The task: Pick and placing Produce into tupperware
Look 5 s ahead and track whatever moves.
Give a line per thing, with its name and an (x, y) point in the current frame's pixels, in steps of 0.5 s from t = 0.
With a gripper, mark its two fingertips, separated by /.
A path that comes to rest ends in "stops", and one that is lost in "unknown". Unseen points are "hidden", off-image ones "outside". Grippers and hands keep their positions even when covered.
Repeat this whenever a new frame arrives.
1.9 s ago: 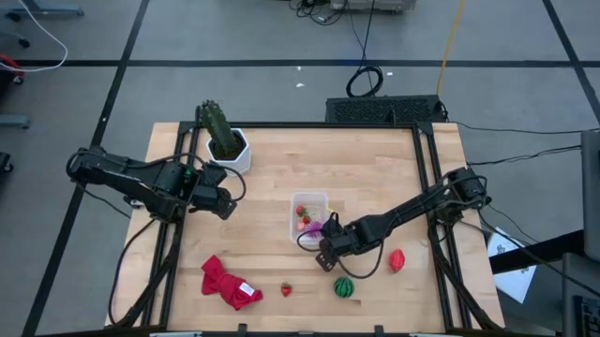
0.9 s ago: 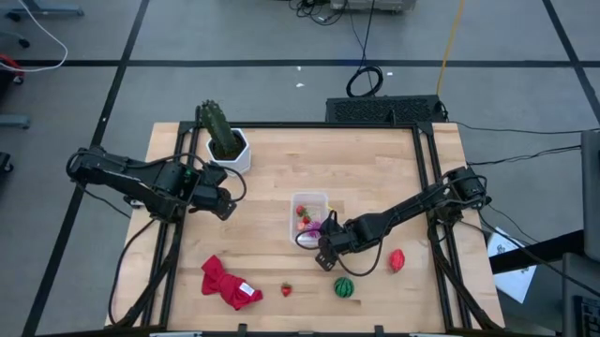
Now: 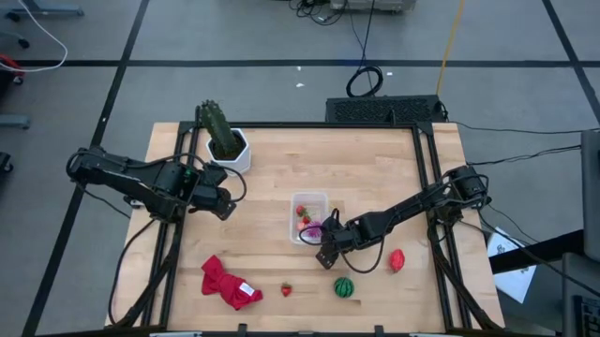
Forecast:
robot's right gripper: (323, 254)/(330, 246) (325, 253)/(329, 248) (333, 252)/(337, 248) (340, 245)/(344, 241) (323, 215)/(327, 209) (316, 216)/(318, 209) (311, 218)/(312, 211) (313, 220)/(314, 213) (311, 220)/(312, 213) stops

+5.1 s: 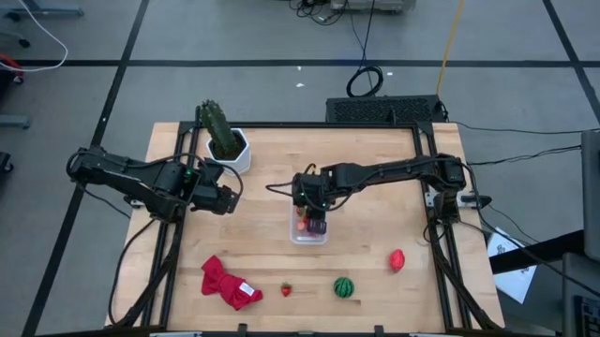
robot's right gripper: (307, 216)/(308, 209) (311, 214)/(312, 208) (309, 216)/(309, 209) (307, 216)/(308, 210) (308, 219)/(308, 212) (308, 222)/(309, 210) (300, 220)/(301, 207) (348, 242)/(350, 228) (386, 254)/(393, 243) (400, 256)/(411, 250) (401, 262)/(416, 263)

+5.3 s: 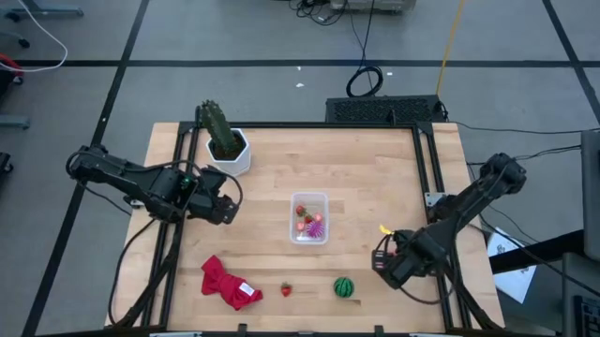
robot's right gripper: (392, 269)/(406, 271) (385, 263)/(400, 264) (386, 264)/(400, 265) (381, 270)/(395, 269) (379, 272)/(395, 270) (378, 272)/(395, 270) (379, 271)/(396, 269) (379, 272)/(395, 269) (366, 281)/(382, 279) (386, 266)/(403, 268) (393, 263)/(411, 267)

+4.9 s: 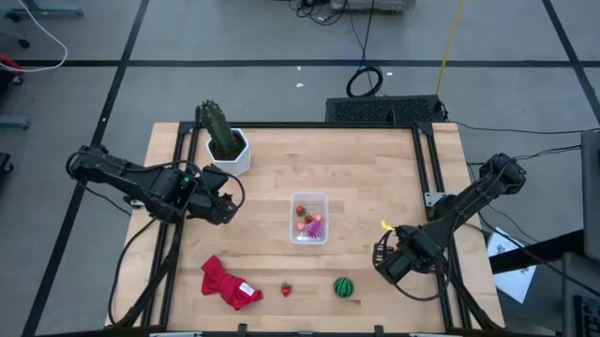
robot's right gripper: (393, 263)/(411, 267) (391, 261)/(408, 265) (388, 261)/(405, 265) (387, 261)/(404, 265) (384, 257)/(400, 260) (383, 255)/(399, 258) stops

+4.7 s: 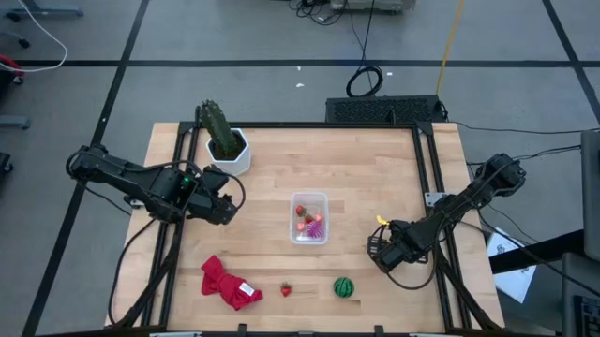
red toy fruit: hidden hidden hidden (344, 220) (324, 199) (308, 202) (302, 211) (300, 219) (299, 218) (304, 214) (304, 214)
robot's right gripper: (384, 252)/(397, 254) (383, 252)/(397, 255) (372, 239)/(384, 243) (333, 211)/(340, 214) (319, 193)/(322, 193) (303, 196)/(307, 193) (293, 207)/(301, 202) (292, 220)/(301, 216) (289, 217)/(296, 211) (299, 215)/(305, 206) (297, 219)/(304, 209)

